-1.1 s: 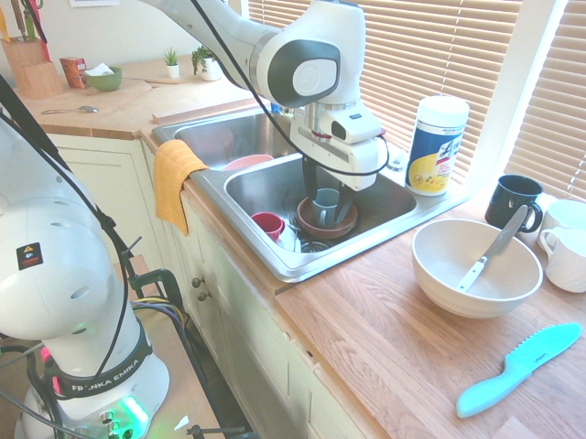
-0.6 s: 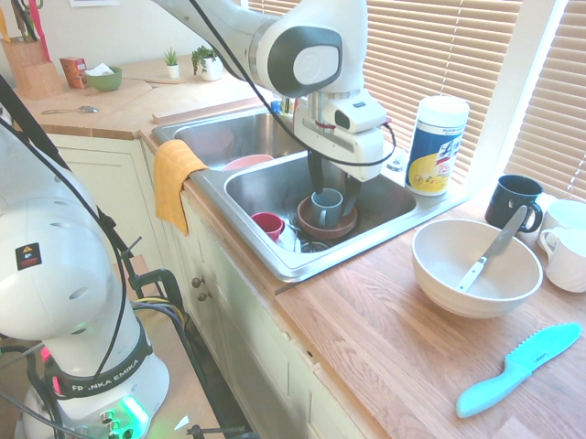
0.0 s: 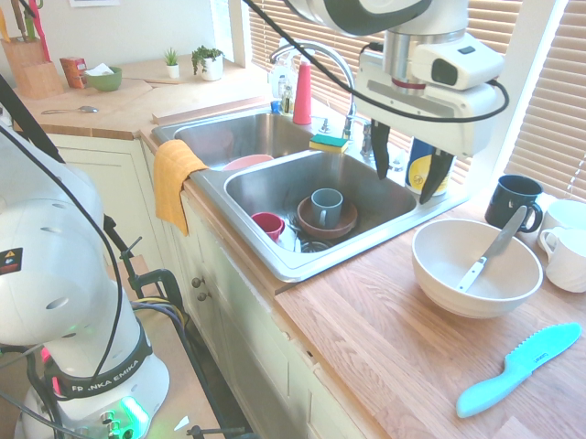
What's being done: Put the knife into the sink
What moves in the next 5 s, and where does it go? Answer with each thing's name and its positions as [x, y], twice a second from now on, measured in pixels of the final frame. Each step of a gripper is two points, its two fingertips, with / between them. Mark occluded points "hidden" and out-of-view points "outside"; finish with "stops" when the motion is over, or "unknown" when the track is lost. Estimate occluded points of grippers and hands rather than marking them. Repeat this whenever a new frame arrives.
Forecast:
white-handled table knife: [493, 249] [493, 249] [493, 249] [493, 249] [493, 249] [493, 249] [493, 249] [490, 249] [496, 238] [482, 173] [407, 140]
gripper: [418, 197]/[380, 173] [456, 254]/[413, 223] [474, 290]/[432, 256] [502, 292]/[458, 258] [503, 286]/[460, 255] [498, 282]/[457, 252] [490, 280]/[460, 258] [481, 275]/[464, 261] [487, 256]/[484, 254] [497, 179]/[494, 178] [413, 135]/[411, 134]

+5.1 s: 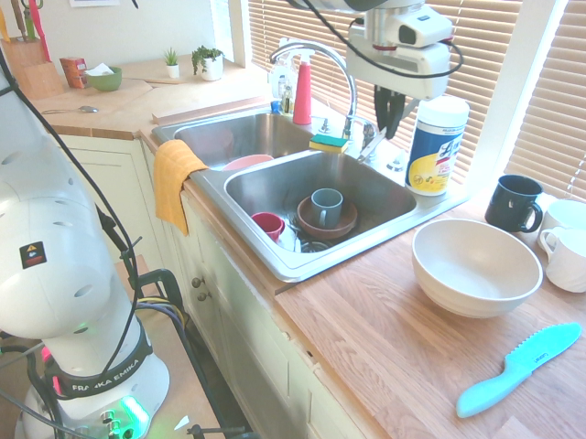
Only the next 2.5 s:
white-handled table knife: [387, 131] [339, 161] [316, 200] [316, 224] [321, 230] [327, 237]
gripper: [391, 134]/[388, 133] [333, 165]/[332, 164] [313, 210]/[312, 209] [320, 231]/[319, 230] [323, 246]/[322, 245] [326, 249]/[325, 247]

